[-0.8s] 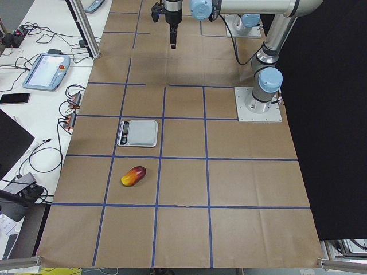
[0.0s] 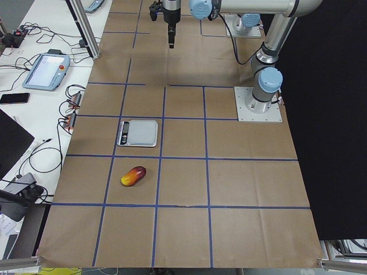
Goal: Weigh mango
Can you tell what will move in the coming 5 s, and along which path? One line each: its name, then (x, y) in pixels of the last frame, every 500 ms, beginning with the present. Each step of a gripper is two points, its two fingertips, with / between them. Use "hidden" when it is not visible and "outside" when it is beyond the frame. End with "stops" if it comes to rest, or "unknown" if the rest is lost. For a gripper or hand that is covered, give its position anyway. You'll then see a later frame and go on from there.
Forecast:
red and yellow mango: (134, 176) (134, 176) (134, 176) (134, 176) (134, 176) (134, 175) (134, 174) (133, 173) (136, 154) (138, 138) (137, 132)
robot gripper: (171, 48)/(171, 44) (160, 81)/(161, 75) (149, 113)/(150, 107) (139, 145)/(140, 137) (130, 171)/(132, 164) (130, 182)/(132, 171) (132, 187)/(133, 174) (131, 186)/(132, 173) (134, 165)/(135, 153) (135, 148)/(137, 137) (135, 141)/(136, 130)

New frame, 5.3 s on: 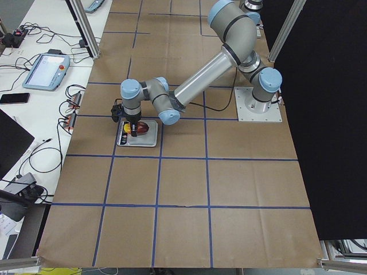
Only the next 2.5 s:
robot gripper: (134, 136)/(135, 126) (133, 128)/(134, 118) (149, 94)/(149, 85) (166, 56)/(166, 48) (170, 50)/(170, 43) (173, 48)/(172, 42)

